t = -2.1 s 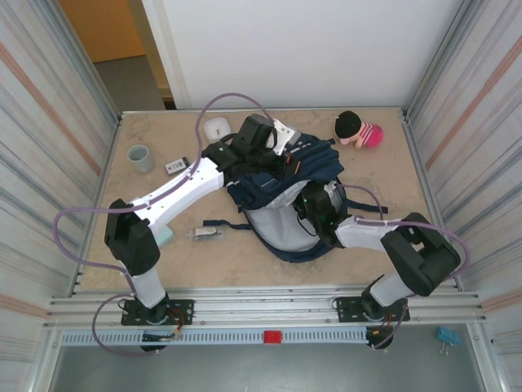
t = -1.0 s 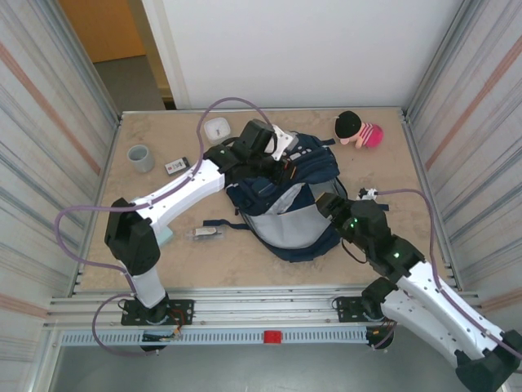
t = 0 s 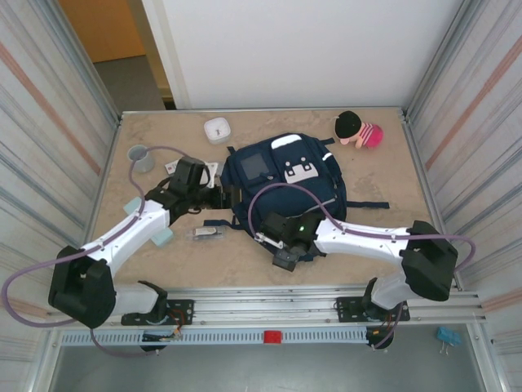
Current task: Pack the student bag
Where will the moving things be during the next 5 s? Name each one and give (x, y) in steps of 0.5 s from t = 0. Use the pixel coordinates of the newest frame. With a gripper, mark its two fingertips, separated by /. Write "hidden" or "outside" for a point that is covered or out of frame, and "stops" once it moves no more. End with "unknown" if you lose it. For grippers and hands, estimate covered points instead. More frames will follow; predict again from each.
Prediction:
navy blue backpack: (285, 196) (285, 185) (288, 178) (288, 178) (288, 179) (286, 183) (284, 186) stops
robot's left gripper: (217, 193)/(234, 192) (215, 199)/(231, 196) (222, 203)/(235, 203) (239, 198)/(246, 201) (250, 200)/(251, 200) (261, 217)/(261, 218) (258, 223)/(259, 224) (256, 231)/(256, 231) (259, 238)/(259, 238) (268, 244)/(269, 245) (277, 246)/(278, 248)
robot's right gripper: (287, 258)/(296, 231) (294, 233)/(294, 232) (307, 214)/(308, 213) (308, 212)/(308, 211) (311, 209)/(312, 208) (298, 216)/(299, 215) (299, 212)/(319, 205) (309, 240)/(326, 255) (311, 235)/(318, 243) (310, 233)/(315, 239) (306, 232)/(312, 239)

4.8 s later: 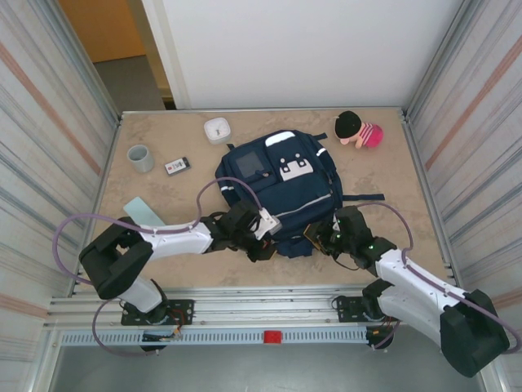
robot's left gripper: (272, 247)/(273, 248) (282, 241)/(287, 246) (251, 217)/(268, 230) (222, 215)/(240, 215) (218, 218)/(236, 216) (219, 219)/(237, 217) (220, 219)/(237, 217) (227, 215)/(244, 221) (248, 207)/(257, 228) (274, 215)/(274, 236) (280, 230)/(280, 232)
robot's right gripper: (307, 234)/(313, 240) (311, 224)/(320, 232) (322, 209)/(339, 216) (283, 239)/(301, 239) (279, 241)/(295, 240) (293, 235)/(299, 235) (293, 235)/(300, 235) (296, 236)/(299, 236) (310, 235)/(313, 235) (311, 236)/(315, 236) (301, 238)/(313, 239)

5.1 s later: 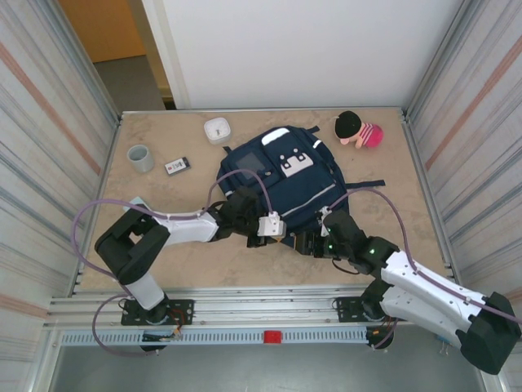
robot's right gripper: (298, 243)/(311, 243) (294, 241)/(306, 242) (297, 238)/(301, 238) (294, 236)/(301, 236) (301, 232)/(303, 232) (291, 234)/(296, 234) (291, 235)/(297, 235) (297, 234)/(299, 234) (316, 229)/(319, 229) (310, 235)/(319, 235) (318, 232)/(321, 232)

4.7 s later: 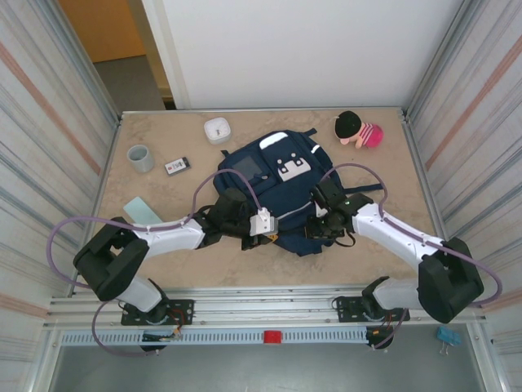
navy blue backpack: (280, 189) (279, 190) (277, 190) (276, 190) (274, 191) (272, 191) (271, 195) (269, 199) (267, 200) stops
robot's left gripper: (274, 230)/(274, 230) (268, 225)/(268, 225) (269, 218)/(272, 239) (292, 228)/(293, 230) (291, 232)/(291, 232) (282, 227)/(282, 228) (260, 215)/(263, 234) (278, 233)/(278, 234) (255, 222)/(256, 232) (280, 224)/(281, 233) (272, 223)/(272, 224)
robot's right gripper: (314, 235)/(319, 234) (322, 230)/(325, 230) (312, 241)/(313, 241) (315, 237)/(316, 237) (312, 236)/(317, 237) (321, 233)/(322, 233) (302, 244)/(303, 244) (300, 242)/(301, 242) (305, 236)/(306, 236) (294, 240)/(295, 240) (317, 220)/(318, 220)

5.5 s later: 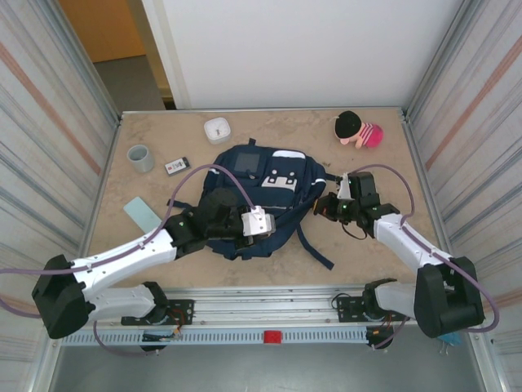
robot's left gripper: (268, 221)/(268, 222) (227, 182)/(247, 197) (212, 209)/(231, 210) (225, 197)/(247, 206) (253, 208)/(259, 232) (260, 219)/(262, 245) (257, 206)/(265, 232) (269, 200)/(276, 218) (271, 189)/(272, 190) (270, 184)/(271, 185) (266, 186)/(267, 187)
robot's right gripper: (318, 207)/(319, 208) (320, 203)/(335, 209) (297, 226)/(312, 231) (313, 210)/(328, 216) (299, 234)/(316, 242) (295, 235)/(307, 246) (299, 227)/(300, 228) (298, 223)/(299, 223) (298, 227)/(315, 226) (290, 236)/(303, 238) (290, 237)/(299, 239)

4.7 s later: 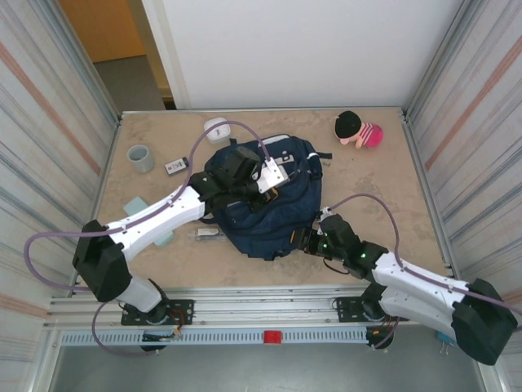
navy blue backpack: (264, 196) (268, 202) (272, 209) (271, 209) (271, 208) (272, 206) (273, 202) (273, 196) (273, 190) stops
robot's left gripper: (269, 185)/(270, 186) (265, 185)/(265, 187) (262, 208)/(261, 209) (259, 204)/(259, 206) (259, 202)/(259, 203) (260, 200)/(260, 202) (261, 197)/(261, 198) (262, 189)/(262, 191) (266, 186)/(267, 187) (269, 187)/(269, 188) (269, 193)/(270, 195)
robot's right gripper: (295, 237)/(303, 238) (288, 234)/(306, 234) (308, 210)/(328, 208) (305, 204)/(318, 204) (306, 209)/(311, 208) (307, 210)/(307, 210) (306, 209)/(307, 209) (282, 217)/(283, 217) (266, 210)/(284, 209) (273, 214)/(295, 211) (300, 191)/(314, 200)

